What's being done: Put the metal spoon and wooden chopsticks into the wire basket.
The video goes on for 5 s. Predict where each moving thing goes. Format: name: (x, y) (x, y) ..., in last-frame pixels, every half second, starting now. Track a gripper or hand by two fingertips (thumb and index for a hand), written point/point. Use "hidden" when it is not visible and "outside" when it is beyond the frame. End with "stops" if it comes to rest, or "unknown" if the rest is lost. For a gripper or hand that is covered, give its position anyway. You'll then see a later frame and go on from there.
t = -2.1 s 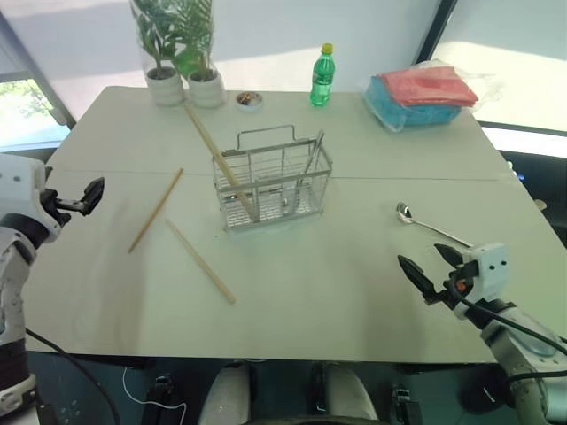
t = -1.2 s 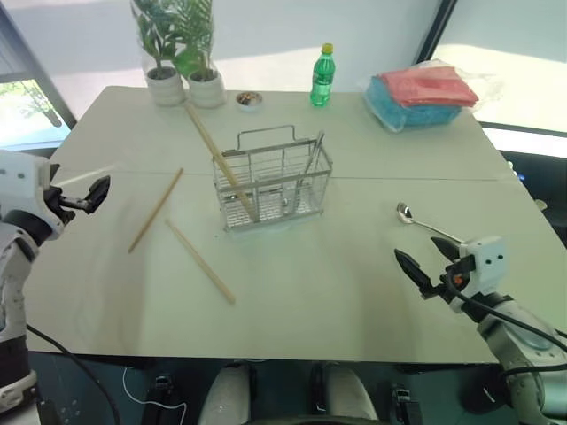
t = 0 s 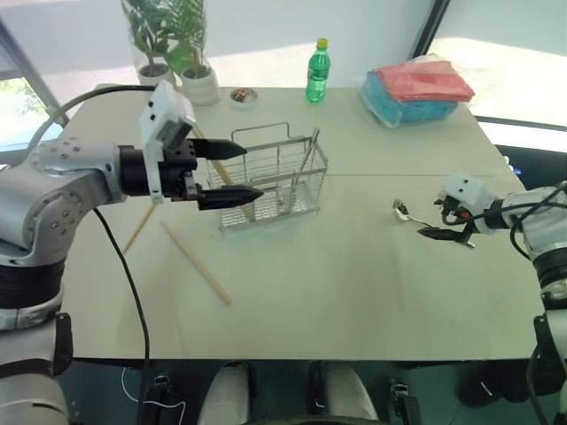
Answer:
long metal spoon: (431, 225) (424, 225) (414, 225) (394, 196) (365, 139) (304, 113) (293, 139) (300, 162) (302, 162) stops
left gripper: (264, 193)/(247, 151) (257, 218)/(248, 175) (258, 210)/(247, 168) (248, 191)/(233, 151) (237, 174)/(216, 136) (231, 169)/(209, 132) (229, 164)/(206, 128) (219, 166)/(194, 134) (198, 177)/(170, 156) (177, 188)/(147, 177) (155, 197)/(134, 189)
right gripper: (417, 231)/(435, 204) (407, 232)/(423, 212) (402, 223)/(405, 218) (386, 194)/(389, 190) (359, 137)/(363, 133) (299, 112)/(303, 108) (290, 91)/(306, 85) (301, 93)/(326, 80) (310, 156)/(328, 135) (319, 219)/(329, 189) (324, 224)/(334, 193)
human hand: outside outside outside outside outside (561, 174)/(555, 166) outside outside outside (554, 189)/(547, 182) (559, 193)/(553, 186)

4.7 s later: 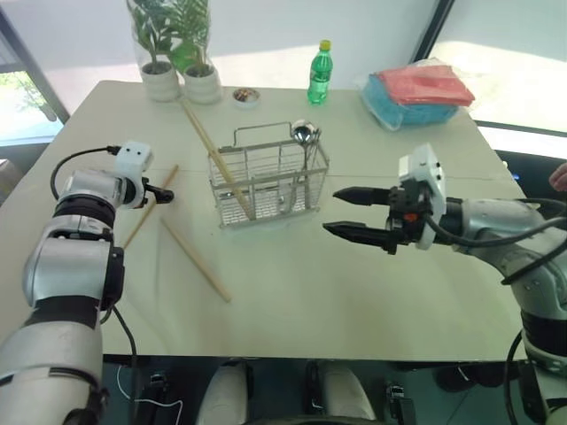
wooden chopstick: (150, 207) (135, 206) (117, 136) (165, 64) (226, 89) (233, 138) (235, 149) (236, 149) (234, 150) (231, 151) (221, 153)
wooden chopstick: (195, 259) (194, 260) (195, 260) (195, 259) (197, 259) (198, 259) (198, 259) (198, 259) (198, 260) (195, 261) (181, 260)
left gripper: (171, 198)/(140, 188) (145, 196)/(129, 190) (114, 108)/(108, 106) (163, 8)/(158, 5) (230, 70)/(225, 67) (250, 121)/(223, 114) (180, 104)/(140, 97) (149, 120)/(105, 111) (173, 176)/(136, 172) (192, 225)/(163, 232) (159, 236)/(152, 236)
right gripper: (322, 225)/(332, 195) (325, 223)/(334, 193) (331, 217)/(342, 188) (338, 216)/(351, 187) (339, 213)/(354, 186) (341, 201)/(357, 175) (336, 204)/(350, 180) (330, 205)/(343, 181) (331, 207)/(344, 182) (333, 217)/(347, 190) (336, 240)/(343, 208)
human hand: (556, 189)/(550, 182) (560, 196)/(555, 190) (563, 200)/(557, 195) (563, 205)/(557, 197) (565, 205)/(561, 197) outside outside outside outside (565, 202)/(562, 195) (557, 197)/(551, 189)

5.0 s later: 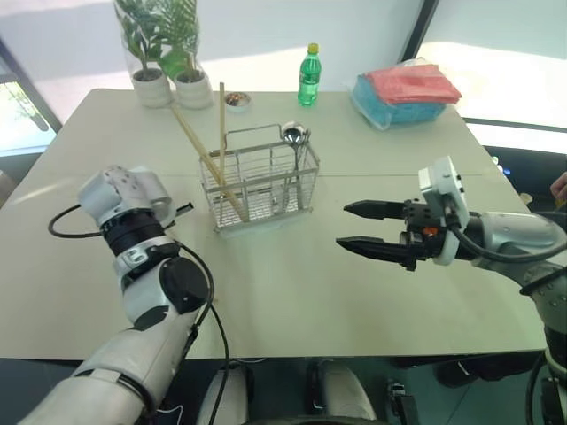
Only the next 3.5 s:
long metal spoon: (297, 165) (316, 165) (316, 165) (310, 164) (303, 169) (296, 170) (293, 166) (293, 166)
wooden chopstick: (221, 153) (243, 149) (243, 149) (236, 149) (245, 161) (260, 172) stops
wooden chopstick: (181, 260) (112, 143) (150, 25) (218, 63) (241, 89) (229, 84) (236, 116) (248, 151)
left gripper: (159, 236)/(152, 236) (78, 96)/(72, 94) outside (247, 16)/(243, 12) (236, 16)/(231, 12) (220, 13)/(216, 10) (233, 58)/(229, 54) (252, 108)/(246, 104)
right gripper: (336, 240)/(343, 208) (338, 232)/(346, 202) (338, 228)/(349, 200) (341, 224)/(354, 197) (342, 218)/(356, 192) (341, 213)/(355, 188) (342, 211)/(356, 185) (342, 209)/(357, 183)
human hand: (557, 197)/(551, 189) outside outside (565, 203)/(562, 196) stops

